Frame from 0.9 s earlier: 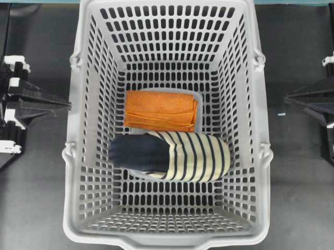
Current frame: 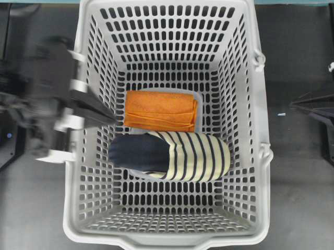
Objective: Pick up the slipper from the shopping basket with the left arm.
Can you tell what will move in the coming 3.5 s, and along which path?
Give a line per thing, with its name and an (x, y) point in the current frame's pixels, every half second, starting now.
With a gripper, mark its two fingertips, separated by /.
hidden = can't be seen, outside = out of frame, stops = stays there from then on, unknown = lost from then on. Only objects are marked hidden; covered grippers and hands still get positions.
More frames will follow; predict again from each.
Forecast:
striped slipper with navy insole: (169, 156) (169, 156) (169, 156) (169, 156) (168, 155) (167, 153) (166, 150) (165, 147)
left gripper: (116, 119)/(116, 122) (133, 124)/(133, 139) (151, 130)/(150, 155) (169, 135)/(167, 172) (169, 134)/(167, 162) (169, 132)/(166, 154) (168, 129)/(166, 151) (168, 127)/(165, 148)
right gripper: (291, 103)/(291, 106) (290, 99)/(292, 112) (289, 94)/(292, 118) (288, 90)/(293, 124) stops

